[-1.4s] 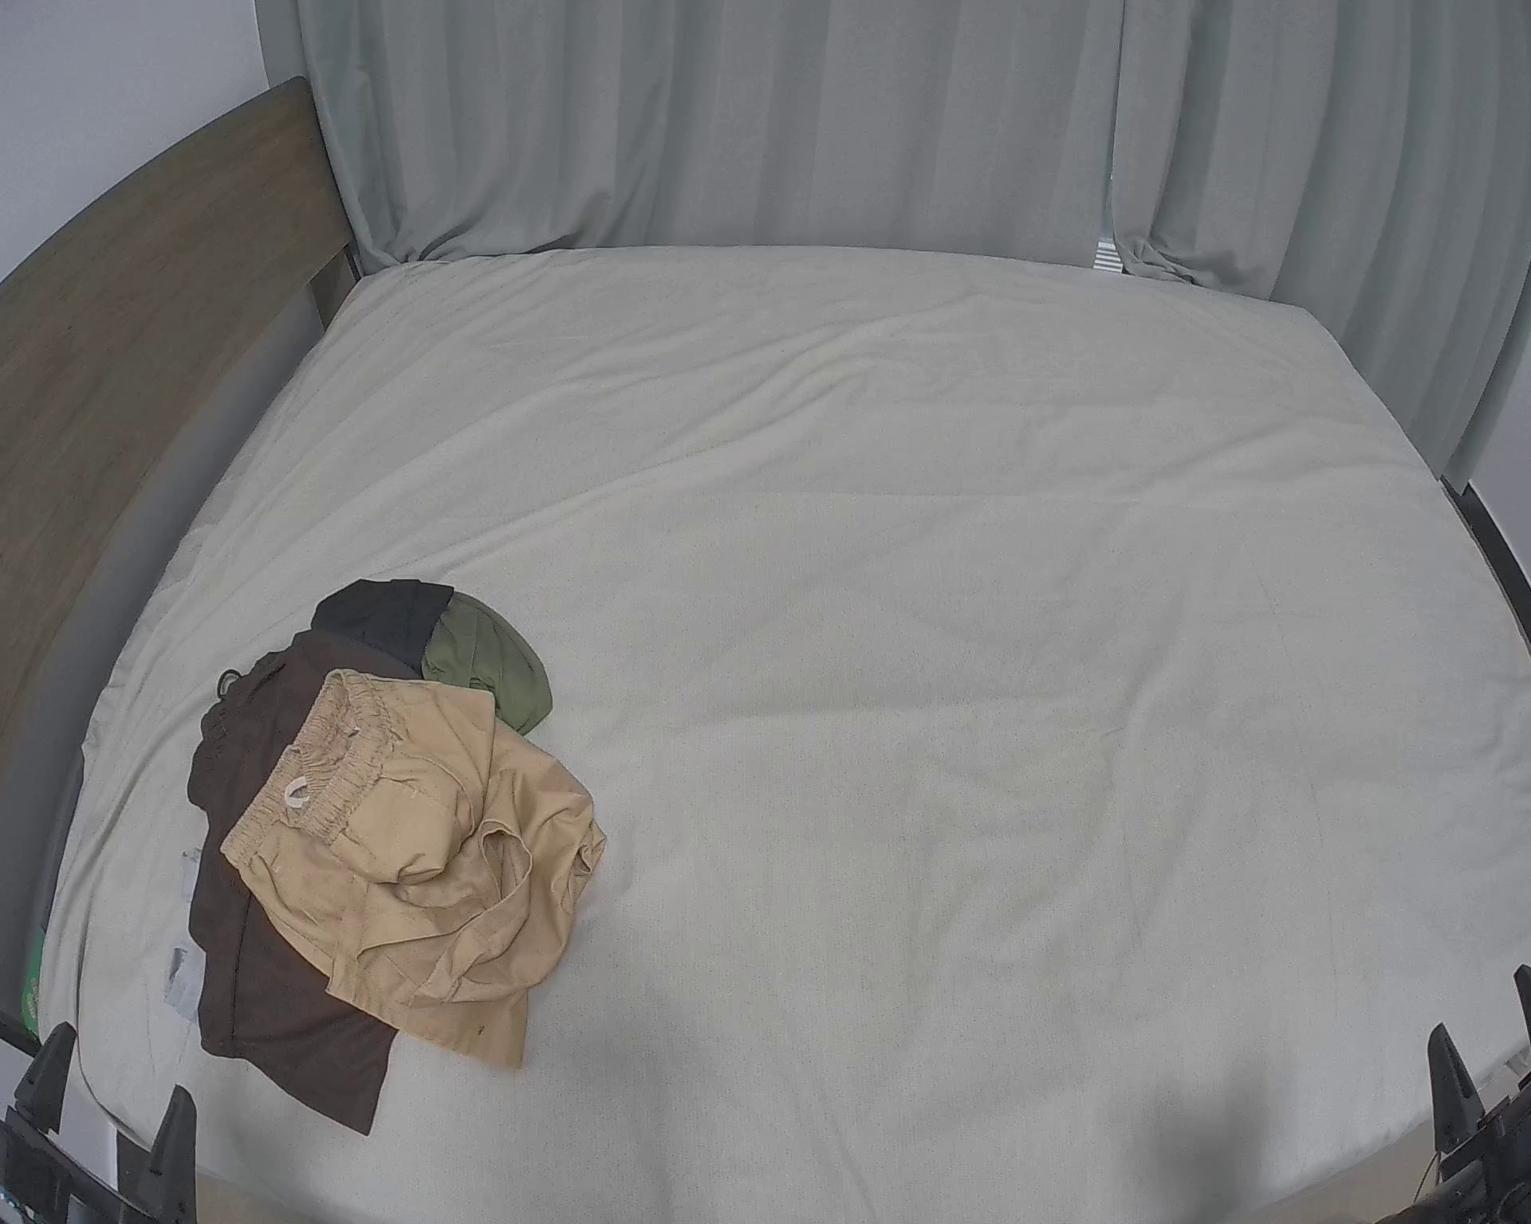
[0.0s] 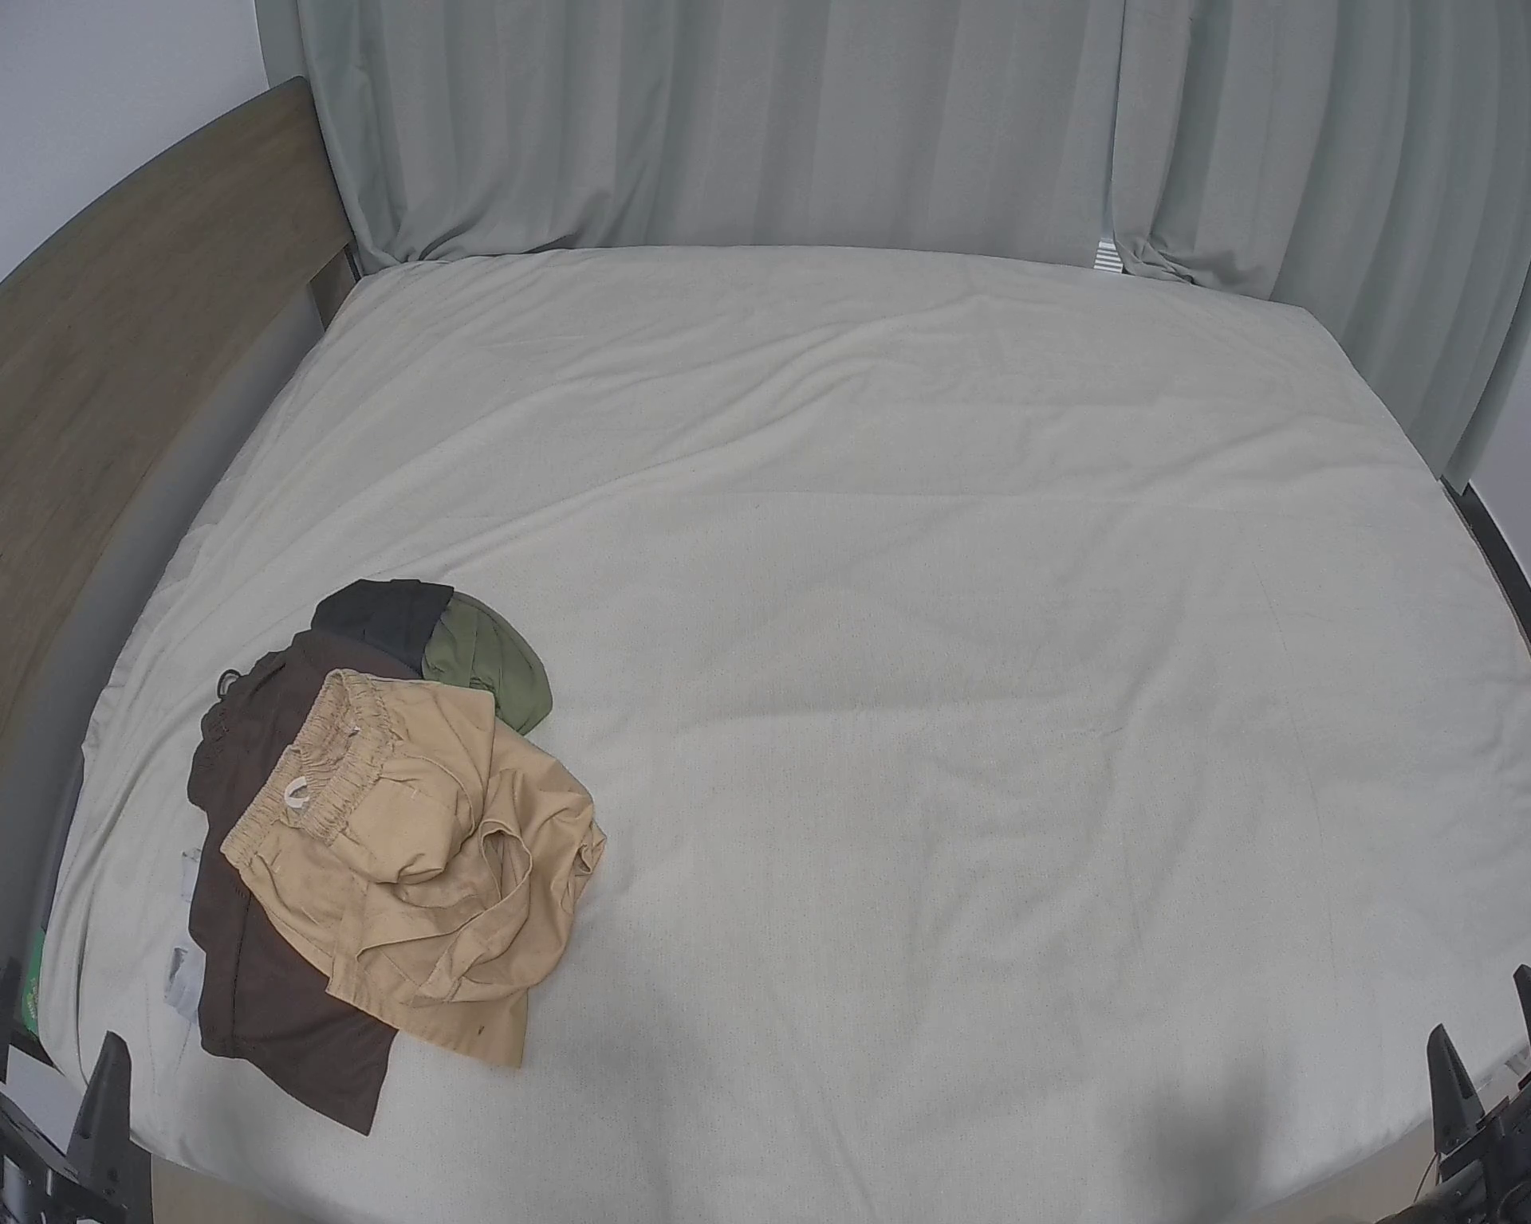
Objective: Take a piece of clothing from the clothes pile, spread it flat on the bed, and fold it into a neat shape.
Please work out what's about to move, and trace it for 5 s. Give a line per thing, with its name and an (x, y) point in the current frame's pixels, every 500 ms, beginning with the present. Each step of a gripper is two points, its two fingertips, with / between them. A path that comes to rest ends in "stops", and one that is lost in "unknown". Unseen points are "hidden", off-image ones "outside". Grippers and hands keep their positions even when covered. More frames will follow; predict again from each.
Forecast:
robot's left gripper: (15, 958)/(111, 1034) (68, 956)/(160, 1044) (99, 887)/(158, 971) (173, 801)/(225, 856) (227, 778)/(282, 802) (250, 733)/(301, 731) (282, 725)/(336, 722) (298, 739)/(349, 734) (311, 744)/(362, 736) (325, 745)/(376, 738) (360, 767)/(409, 765)

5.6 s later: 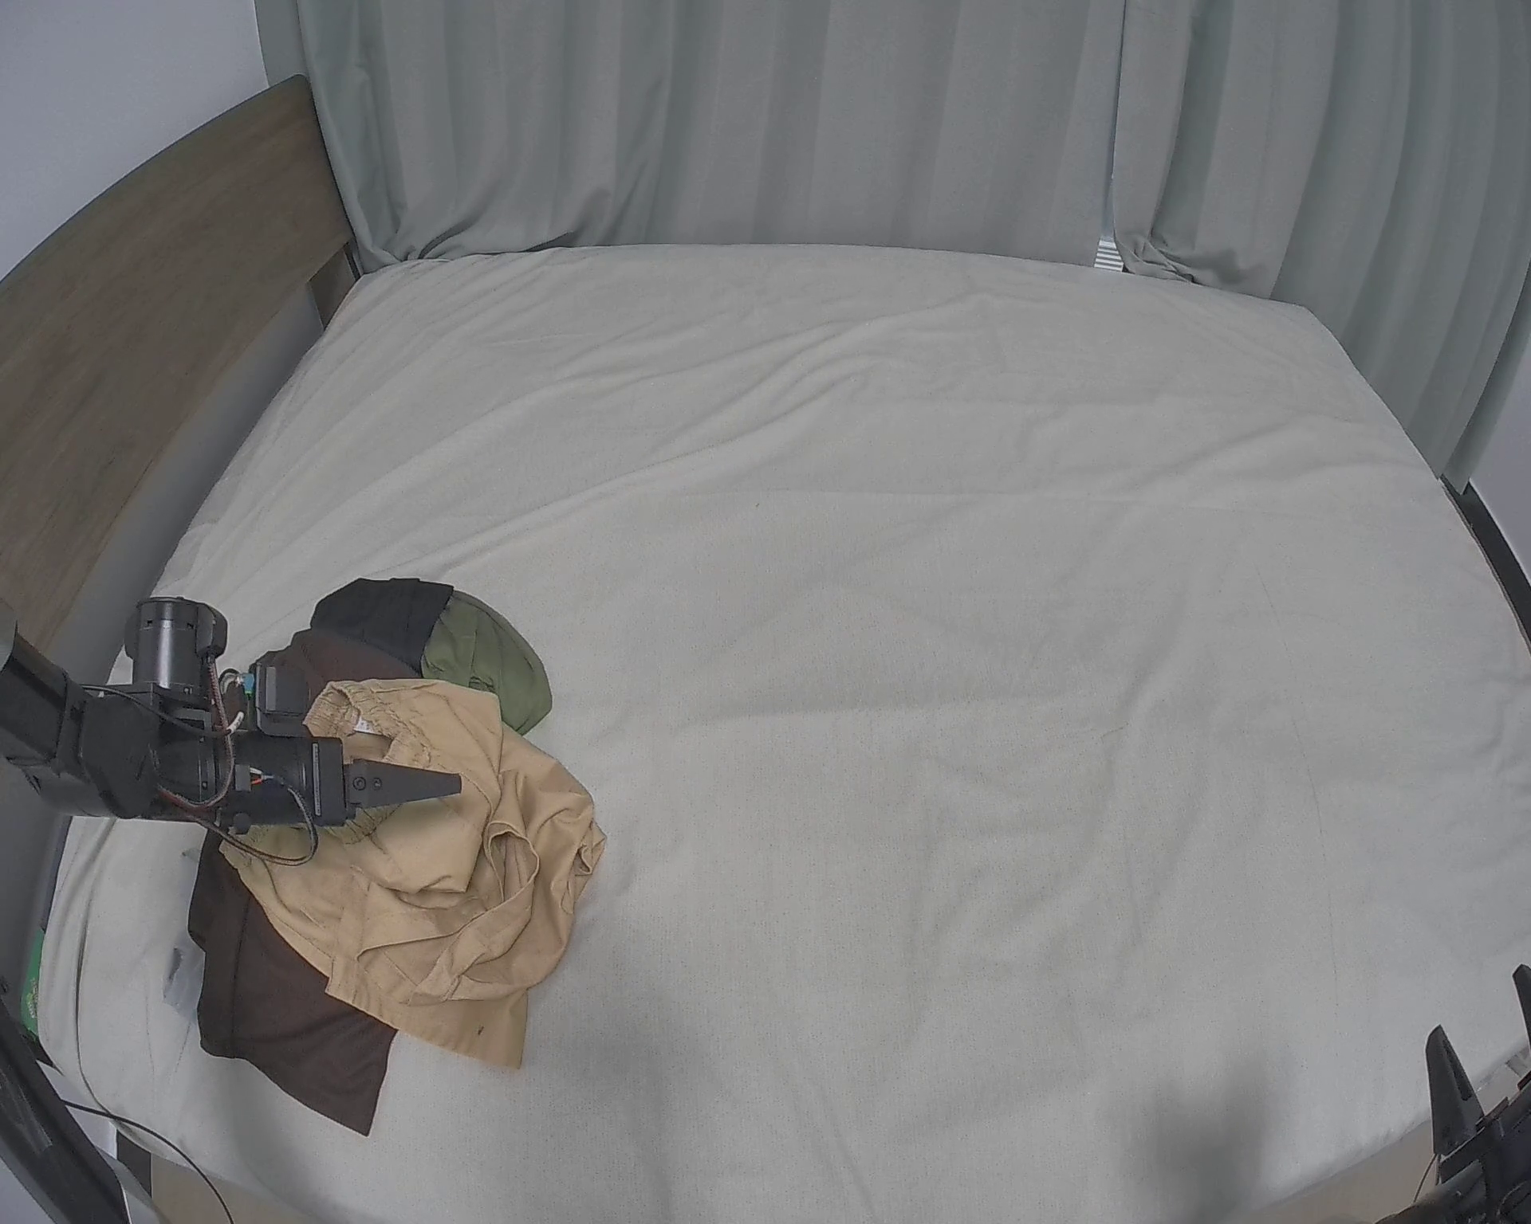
tan drawstring shorts: (421, 858) (422, 860) (423, 861) (423, 861) (427, 859) (430, 858) (432, 858) (435, 858) (447, 858) (466, 862) (497, 861)
robot's left gripper: (404, 777)/(455, 780) (426, 781)/(479, 788) (443, 785)/(485, 792) (456, 789)/(459, 789) (420, 753)/(423, 753) (377, 749)/(380, 748) (369, 754)/(372, 753) (359, 730)/(361, 728) (372, 666)/(373, 661) (433, 581)/(435, 574) (500, 565)/(503, 557)

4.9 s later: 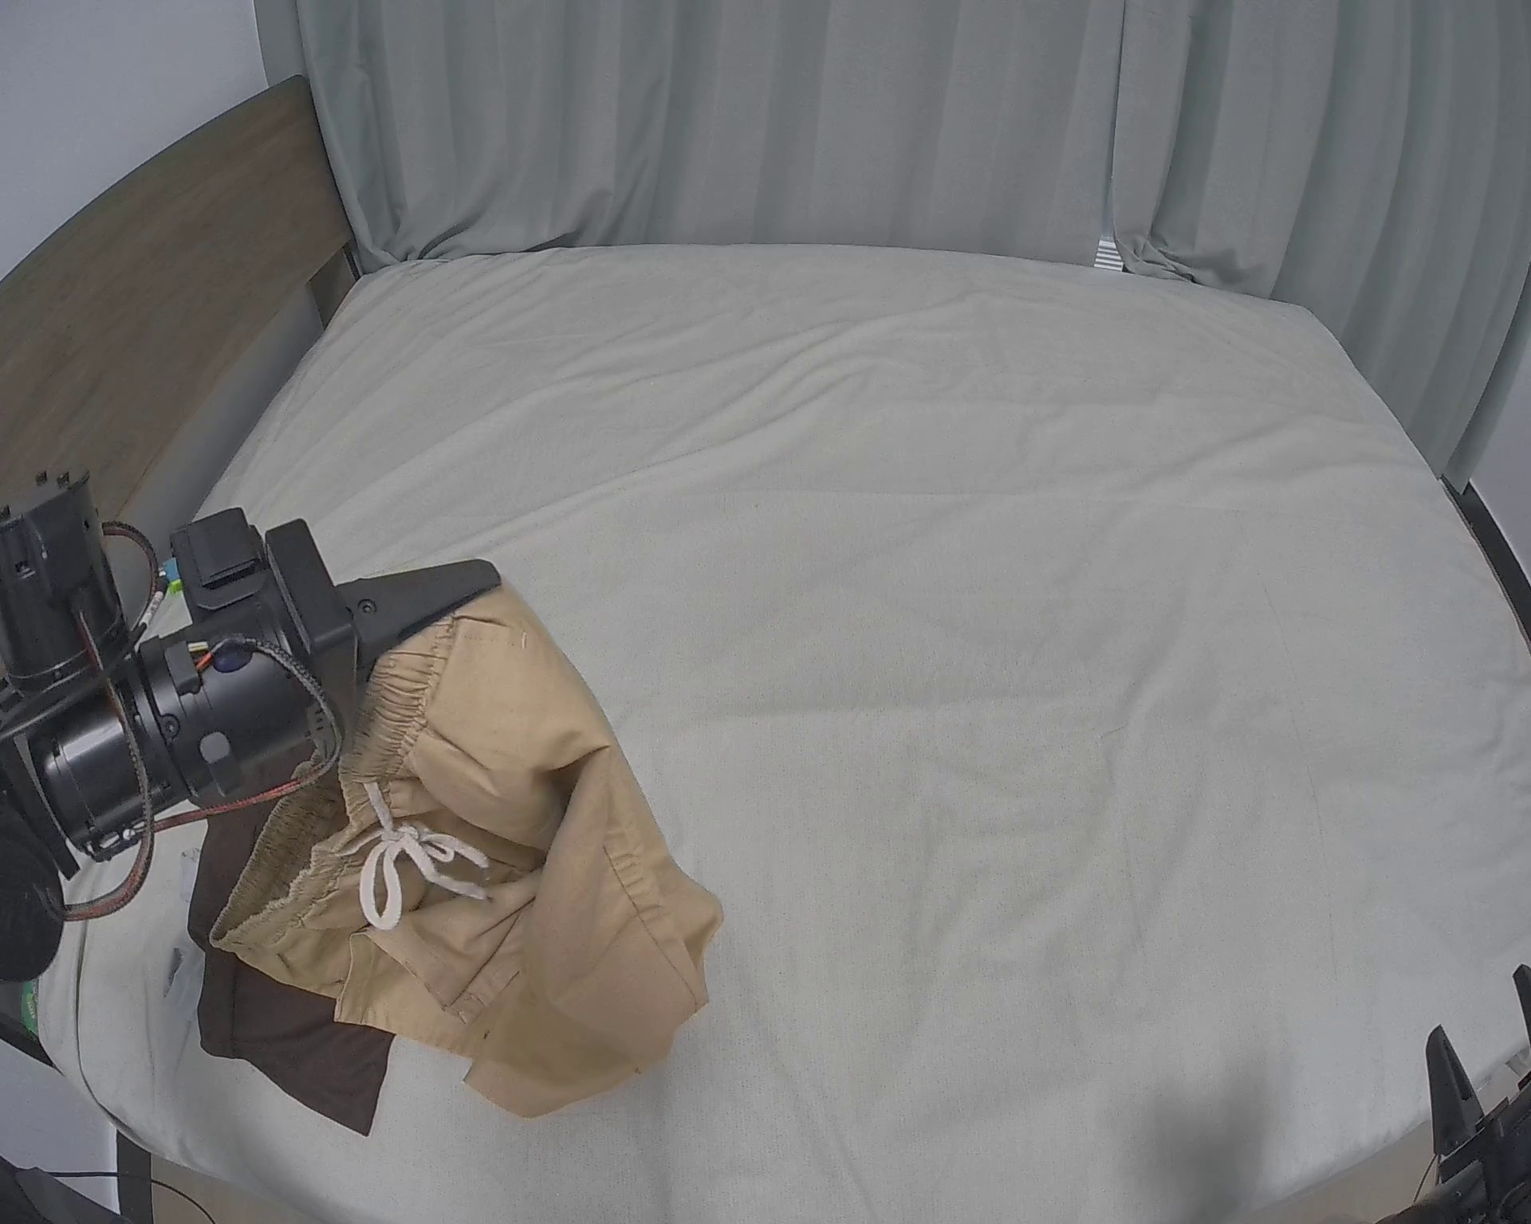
tan drawstring shorts: (483, 865) (552, 843) (630, 845) (732, 865) (880, 831) (1072, 716) (1026, 734) (906, 786) (867, 792) (830, 794) (817, 798)
robot's left gripper: (486, 578)/(489, 571) (622, 534)/(626, 526) (756, 547)/(761, 539) (913, 559)/(919, 552) (1072, 515)/(1077, 507) (1234, 326)/(1238, 314) (1135, 336)/(1139, 323) (874, 609)/(879, 604) (707, 657)/(710, 653) (589, 673)/(592, 669) (530, 695)/(533, 691)

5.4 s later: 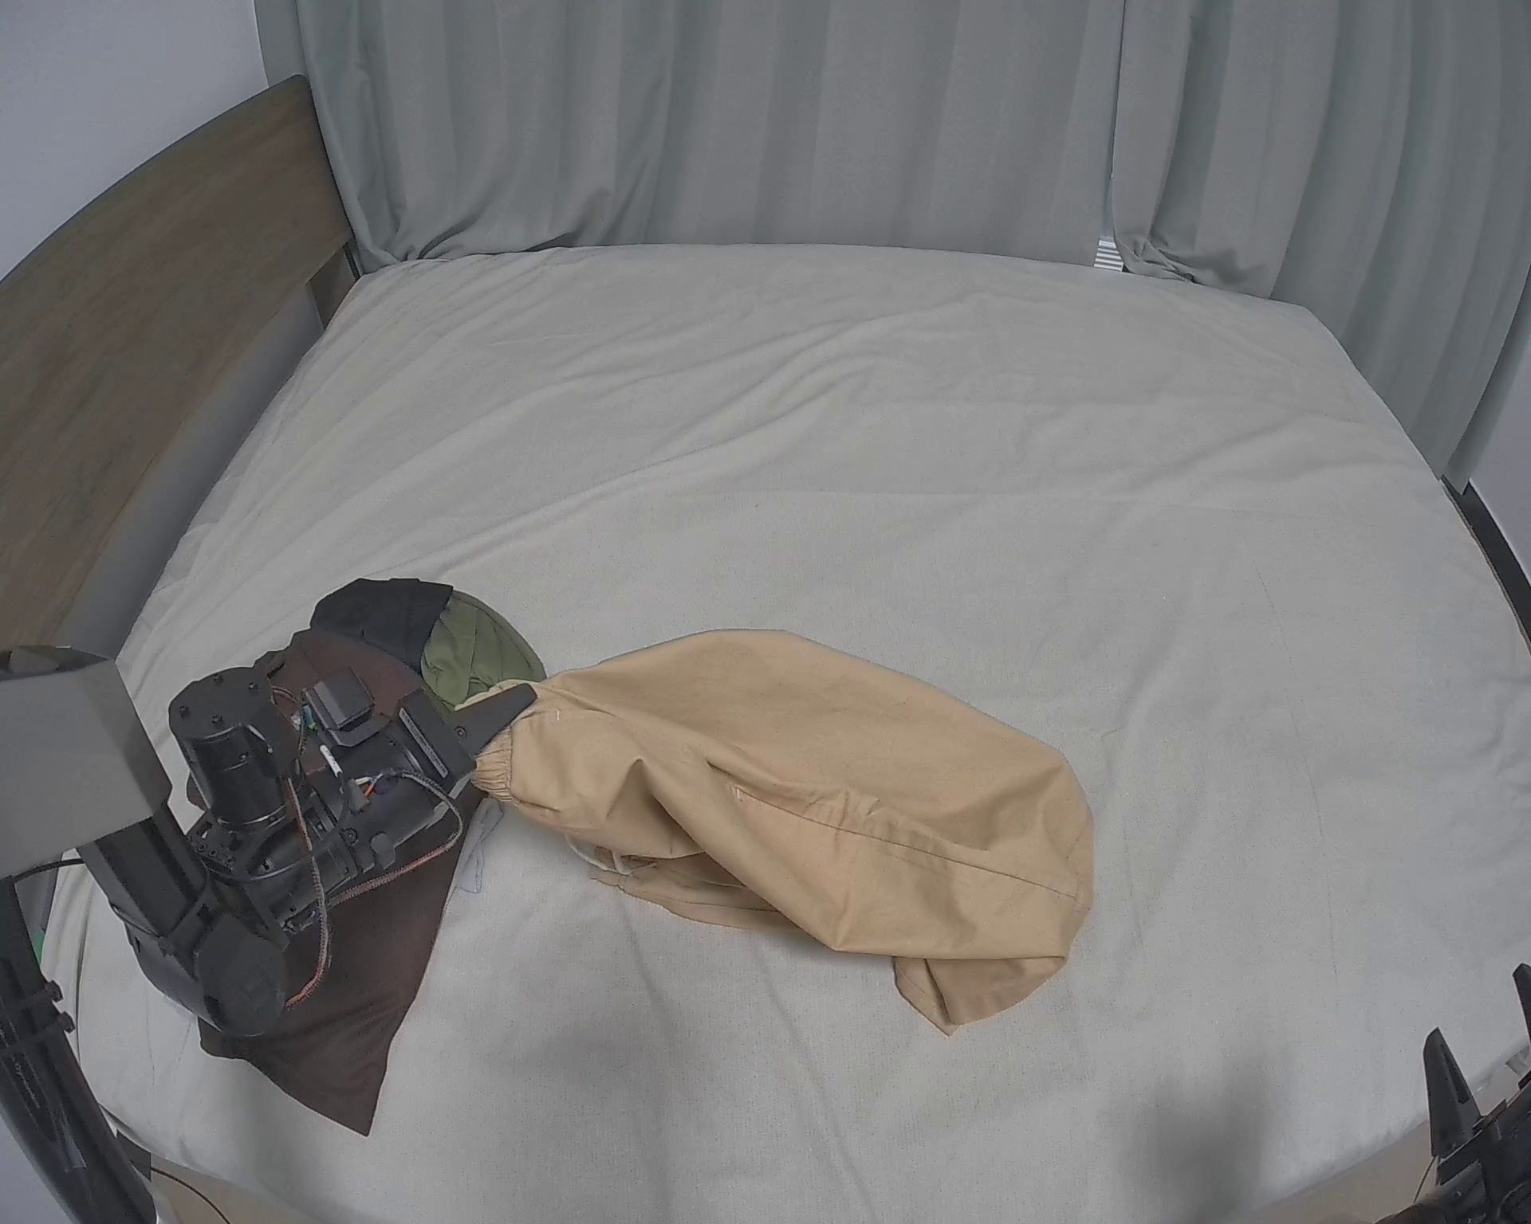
robot's left gripper: (525, 694)/(528, 691) (525, 691)/(527, 688) (527, 690)/(529, 687) (525, 680)/(528, 677) (524, 675)/(527, 671) (524, 672)/(526, 668) (520, 669)/(522, 666) stops
robot's right gripper: (1441, 1024)/(1522, 964) (1512, 967)/outside outside (1371, 783)/(1423, 739) (1279, 807)/(1333, 763) (1200, 824)/(1263, 797) (1137, 838)/(1198, 834) (1092, 852)/(1150, 857) (1051, 877)/(1107, 891) (1002, 894)/(1056, 915) (1002, 864)/(1052, 884)

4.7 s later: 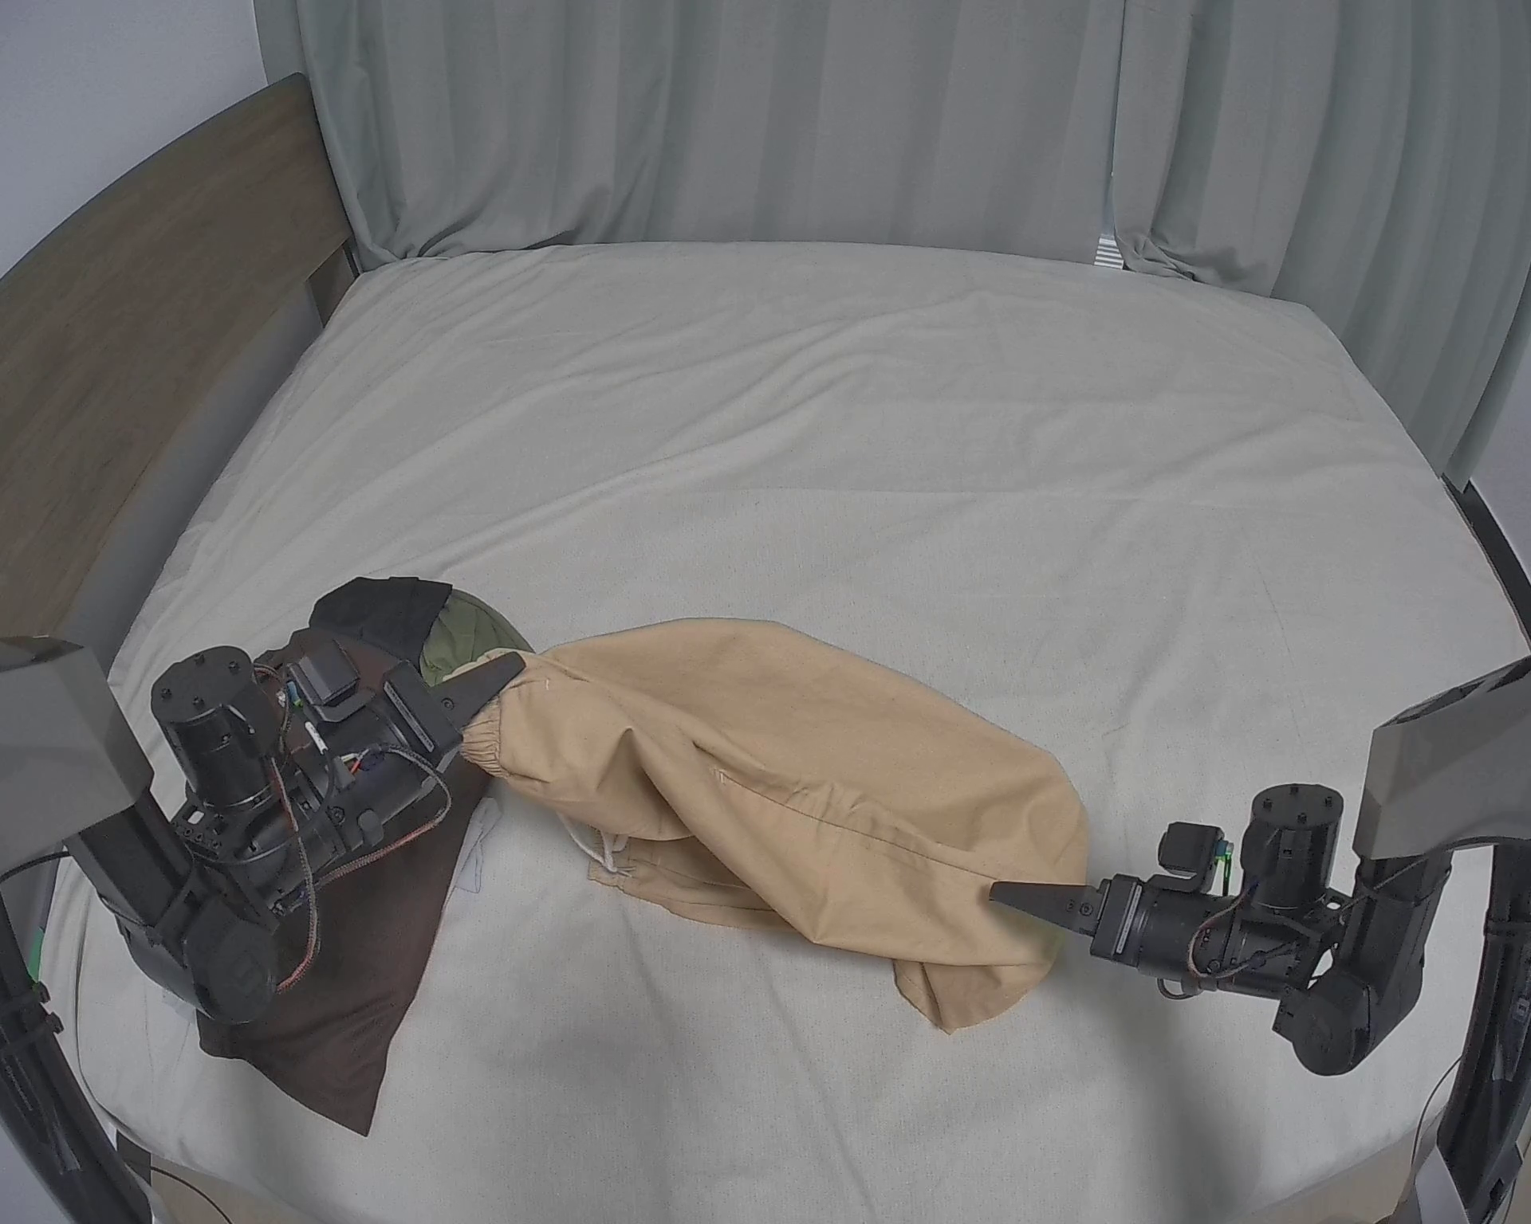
tan drawstring shorts: (799, 794) (804, 791) (804, 791) (800, 792) (799, 794) (797, 789) (793, 779) (790, 769) (788, 759) (786, 748) (785, 736)
robot's left gripper: (513, 662)/(515, 659) (512, 659)/(514, 656) (514, 657)/(517, 654) (514, 655)/(516, 652) (514, 654)/(517, 651) (517, 645)/(519, 642) (492, 634)/(494, 632) (476, 625)/(479, 623) (457, 596)/(459, 595) (444, 579)/(446, 577) (420, 569)/(422, 567)
robot's right gripper: (998, 885)/(1050, 905) (1012, 860)/(1057, 877) (998, 880)/(1040, 892) (962, 880)/(1007, 889) (979, 896)/(982, 897) (993, 871)/(994, 872) (1036, 786)/(1038, 787) (1085, 707)/(1086, 708) (1103, 681)/(1104, 682) (1131, 640)/(1132, 641) (1160, 612)/(1161, 614)

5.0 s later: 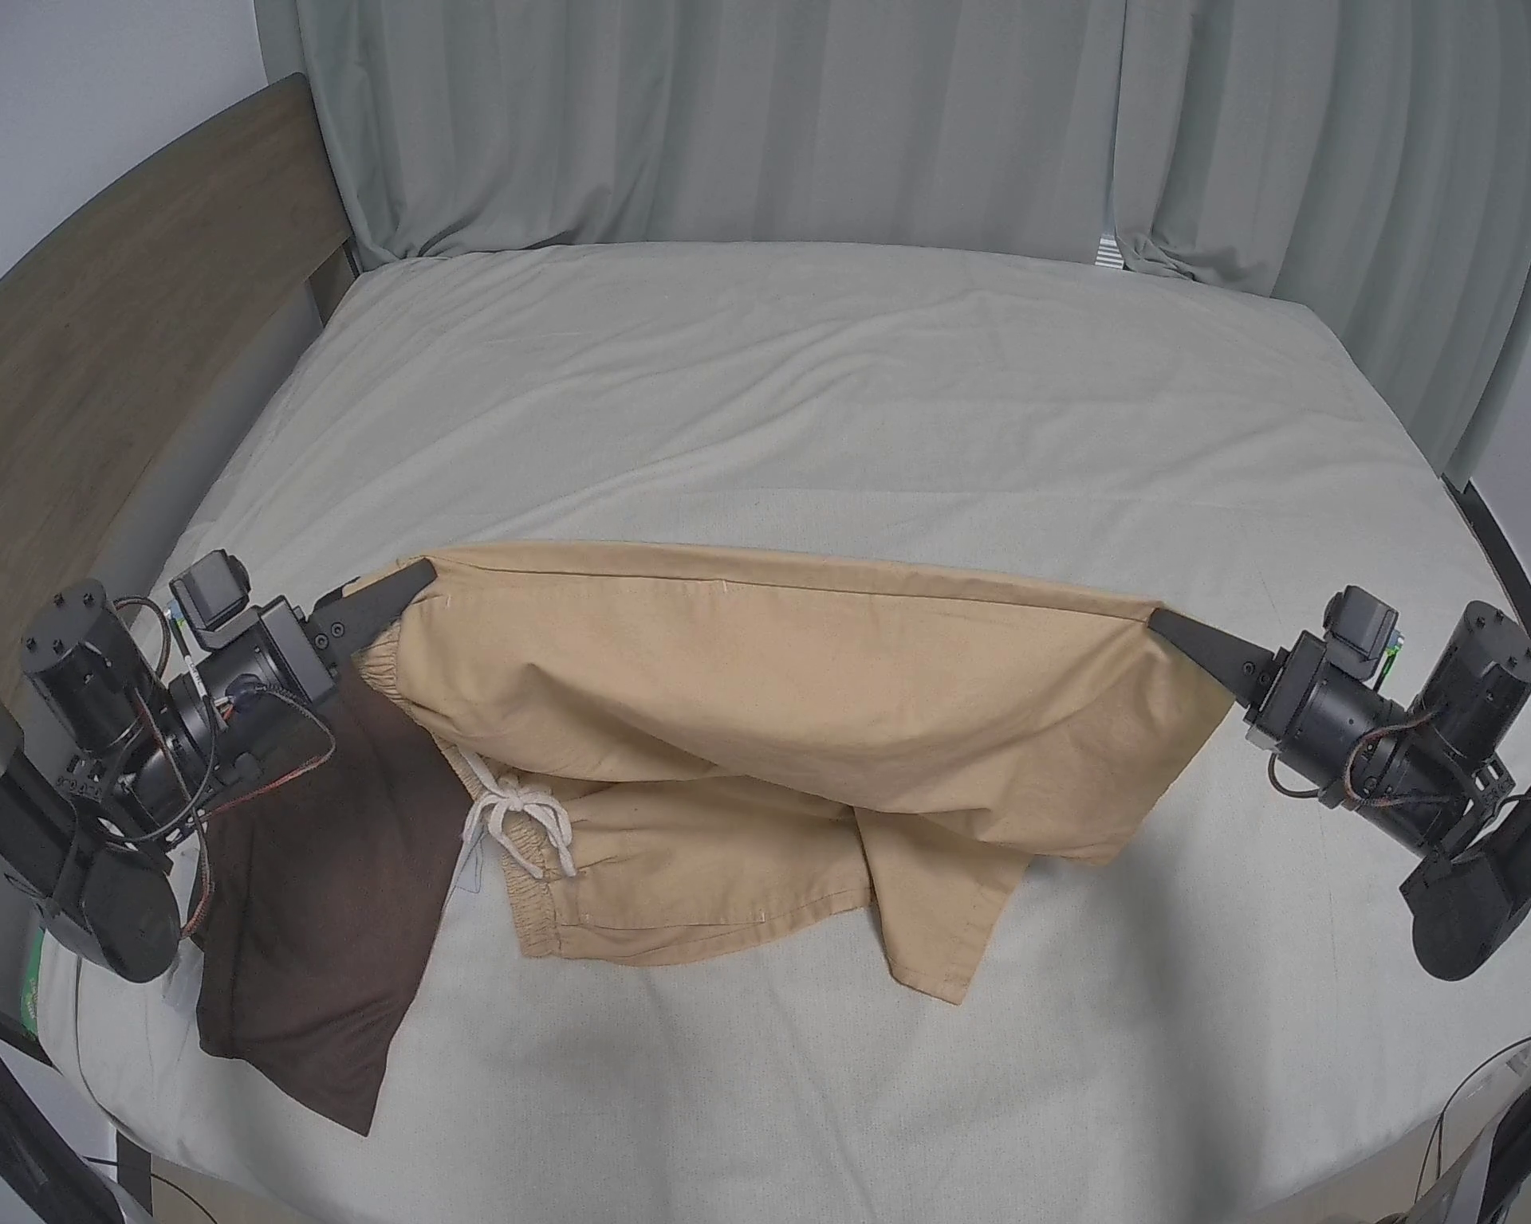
tan drawstring shorts: (785, 736) (787, 732) (789, 732) (785, 728) (780, 724) (778, 719) (779, 713) (777, 710) (777, 707) (771, 712) (746, 748)
robot's left gripper: (420, 569)/(422, 567) (410, 574)/(412, 572) (410, 576)/(411, 574) (412, 575)/(414, 573) (428, 556)/(431, 554) (458, 560)/(460, 558) (476, 541)/(479, 538) (487, 538)/(490, 536) (493, 536)/(495, 534) (492, 531)/(494, 529) (487, 559)/(519, 503)
robot's right gripper: (1160, 612)/(1161, 614) (1184, 592)/(1184, 594) (1190, 588)/(1191, 589) (1182, 550)/(1182, 552) (1137, 516)/(1137, 518) (1102, 528)/(1103, 530) (1070, 506)/(1072, 508) (1051, 491)/(1052, 492) (1043, 497)/(1044, 498) (1040, 477)/(1042, 478) (1021, 449)/(1052, 478)

